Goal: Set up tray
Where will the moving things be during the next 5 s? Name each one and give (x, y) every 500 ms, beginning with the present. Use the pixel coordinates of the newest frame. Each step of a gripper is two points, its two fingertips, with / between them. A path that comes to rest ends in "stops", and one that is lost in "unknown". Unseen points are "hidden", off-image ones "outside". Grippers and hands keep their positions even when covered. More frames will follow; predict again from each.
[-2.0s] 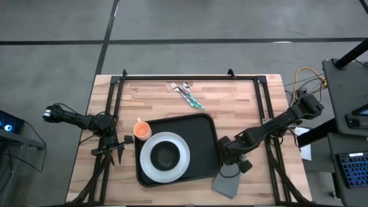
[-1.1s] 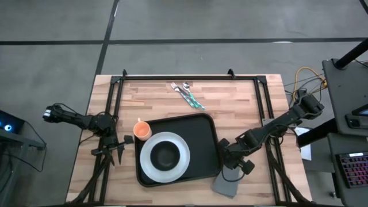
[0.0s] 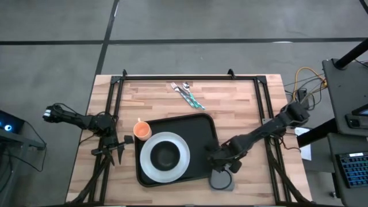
gray napkin: (221, 168) (212, 160) (203, 152) stops
robot's right gripper: (217, 158)/(216, 158) (204, 148)/(204, 148) (194, 140)/(194, 140) (193, 142)/(193, 142) (191, 137)/(186, 132) (181, 148)/(176, 140) (191, 149)/(187, 140) (200, 150)/(196, 142) (198, 150)/(194, 142) (192, 149)/(188, 140) (187, 128)/(185, 118)

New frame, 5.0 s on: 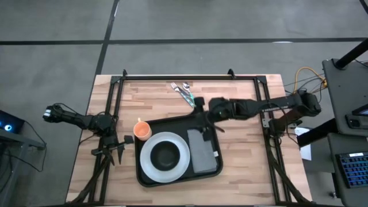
robot's right gripper: (187, 128)/(185, 118) (187, 109)/(186, 101) (184, 101)/(184, 93) (187, 84)/(191, 78) (190, 83)/(194, 78) (188, 90)/(192, 85) (186, 91)/(190, 86) (189, 92)/(192, 89) (190, 94)/(192, 91) (191, 97)/(194, 94) (199, 98)/(201, 95)

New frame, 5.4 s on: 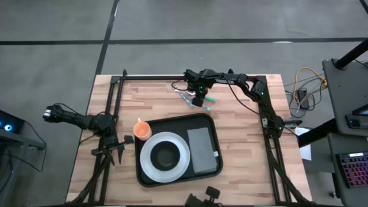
green-handled spoon: (201, 96) (204, 94) (209, 96) (217, 110) (211, 130) (202, 144) (196, 151) stops
robot's right gripper: (201, 96)/(201, 96) (204, 95)/(204, 94) (208, 95)/(208, 95) (217, 110)/(218, 110) (211, 128)/(211, 128) (199, 142)/(199, 142) (193, 150)/(194, 150) (196, 151)/(196, 151) (195, 151)/(197, 150) (194, 149)/(198, 149) (195, 145)/(199, 144)

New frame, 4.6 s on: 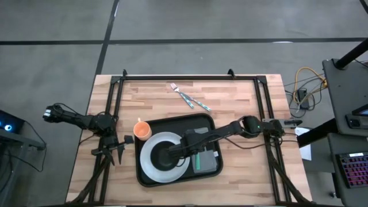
robot's right gripper: (193, 148)/(197, 147) (196, 143)/(198, 142) (193, 126)/(196, 124) (189, 108)/(193, 105) (186, 99)/(190, 96) (185, 97)/(189, 93) (187, 103)/(189, 100) (186, 106)/(188, 103) (189, 107)/(191, 104) (190, 105)/(192, 103) (190, 103)/(192, 100)

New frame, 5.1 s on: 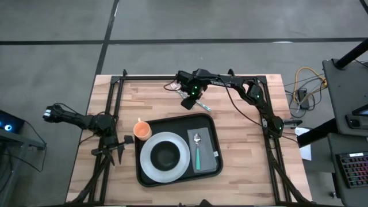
fork with patterned handle: (183, 95) (183, 97) (180, 98) (169, 97) (159, 96) (162, 98) (175, 102) (175, 103) stops
robot's left gripper: (120, 164)/(116, 165) (120, 164)/(116, 165) (120, 164)/(116, 165) (120, 164)/(116, 165) (120, 164)/(116, 165) (120, 164)/(116, 165) (120, 164)/(116, 165) (120, 164)/(116, 165) (119, 164)/(117, 165) (133, 148)/(131, 151) (138, 122)/(138, 126)
robot's right gripper: (191, 104)/(194, 101) (192, 108)/(194, 105) (190, 110)/(192, 107) (191, 109)/(192, 108) (182, 105)/(183, 105) (162, 103)/(162, 102) (173, 112)/(173, 111) stops

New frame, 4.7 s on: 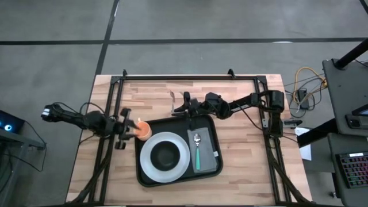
fork with patterned handle: (173, 103) (172, 104) (172, 105) (172, 106) (171, 106) (171, 106) (171, 106) (171, 105) (169, 103) (167, 96) (167, 86)
robot's left gripper: (142, 130)/(141, 133) (144, 122)/(144, 126) (163, 103)/(165, 106) (167, 103)/(169, 106) (166, 106)/(168, 111) (169, 107)/(171, 113) (172, 107)/(174, 112) (173, 109)/(173, 109) (171, 107)/(171, 107) (169, 99)/(169, 99) (173, 89)/(173, 89)
robot's right gripper: (172, 113)/(171, 112) (171, 114)/(171, 113) (171, 115)/(171, 114) (171, 115)/(171, 114) (171, 116)/(170, 114) (171, 117)/(170, 115) (171, 117)/(170, 115) (170, 117)/(170, 115) (173, 119)/(172, 114) (179, 106)/(182, 98) (183, 99)/(187, 94)

